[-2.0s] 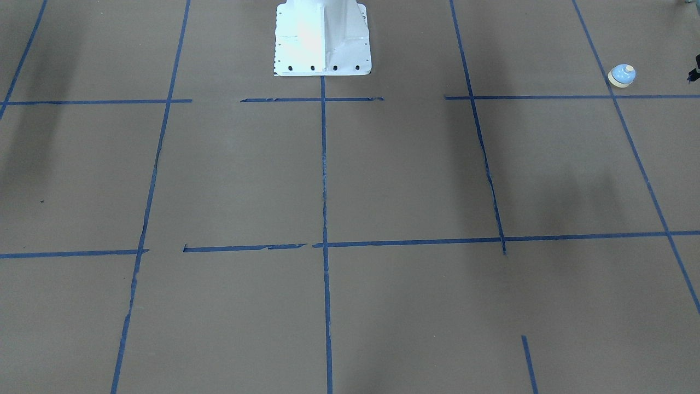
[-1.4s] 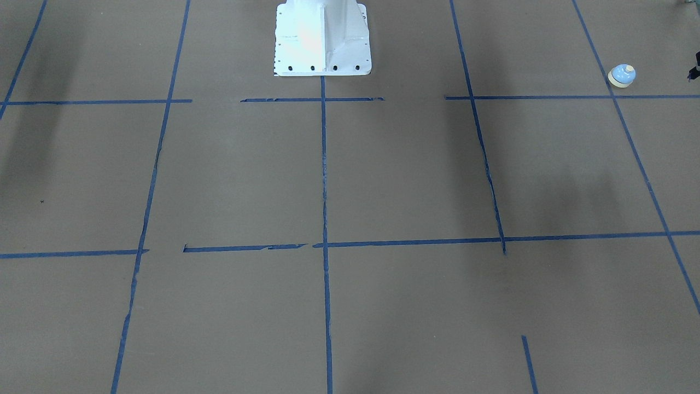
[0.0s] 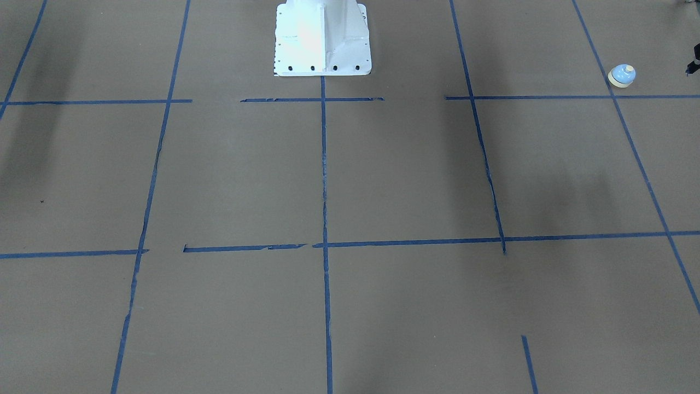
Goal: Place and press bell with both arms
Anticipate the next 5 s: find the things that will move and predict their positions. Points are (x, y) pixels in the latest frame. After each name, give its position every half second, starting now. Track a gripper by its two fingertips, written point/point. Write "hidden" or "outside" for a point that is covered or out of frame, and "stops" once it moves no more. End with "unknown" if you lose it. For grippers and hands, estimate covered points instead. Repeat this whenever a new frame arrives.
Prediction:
light blue bell: (621, 76) (621, 76) (621, 76) (621, 76) (621, 76) (621, 76) (621, 76) (621, 76) (621, 76) (615, 78) (580, 91)
robot's left gripper: outside/(688, 72) (695, 81)/(657, 77) (666, 88)/(632, 85) (646, 85)/(615, 79) (638, 81)/(608, 74) (638, 80)/(608, 74) (636, 80)/(607, 73) (633, 81)/(604, 74) (627, 84)/(603, 77) (618, 88)/(598, 80) (585, 98)/(565, 89)

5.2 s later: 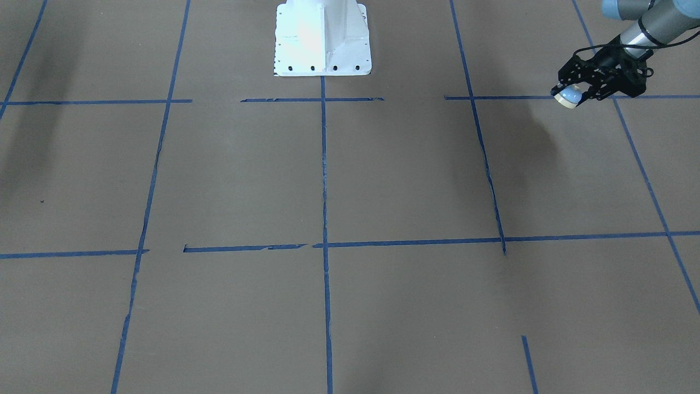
light blue bell: (569, 95) (504, 116) (440, 136) (369, 151) (328, 171) (318, 185) (320, 191) stops
robot's left gripper: (569, 108)/(549, 98) (519, 136)/(497, 128) (450, 138)/(425, 135) (380, 143)/(353, 145) (341, 169)/(315, 173) (331, 184)/(305, 189) (336, 190)/(310, 195) (334, 188)/(305, 193) (342, 184)/(309, 190) (390, 152)/(352, 158) (456, 128)/(418, 131)
robot's right gripper: outside outside outside outside outside outside outside outside outside outside (75, 138)/(32, 149)

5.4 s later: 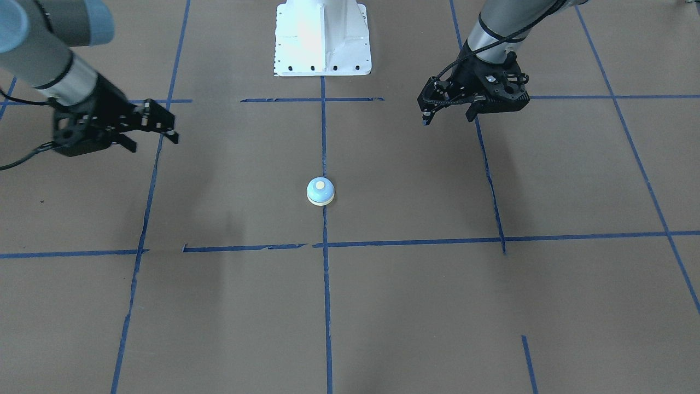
robot's left gripper: (468, 119)/(428, 122) (473, 116)/(433, 119) (484, 108)/(445, 110) (488, 108)/(449, 110) (487, 108)/(448, 109) (487, 105)/(447, 107) (487, 104)/(447, 105) (487, 102)/(447, 103) (486, 101)/(447, 102) (483, 101)/(444, 101) (493, 103)/(453, 102)
robot's right gripper: (220, 136)/(181, 143) (313, 149)/(280, 150) (320, 170)/(310, 170) (324, 180)/(324, 180) (322, 183)/(322, 183) (319, 186)/(319, 186) (318, 186)/(318, 186) (320, 185)/(320, 185) (306, 172)/(306, 172) (245, 156)/(241, 156) (166, 144)/(125, 149)

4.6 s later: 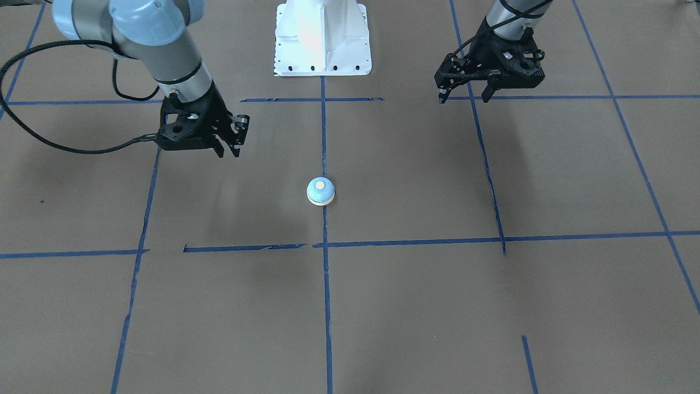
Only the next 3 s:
robot's left gripper: (482, 101)/(443, 101) (509, 106)/(468, 103) (624, 109)/(576, 102) outside/(672, 81) outside/(691, 74) outside outside
robot's right gripper: (234, 153)/(221, 154) (139, 142)/(93, 148) outside outside outside stops

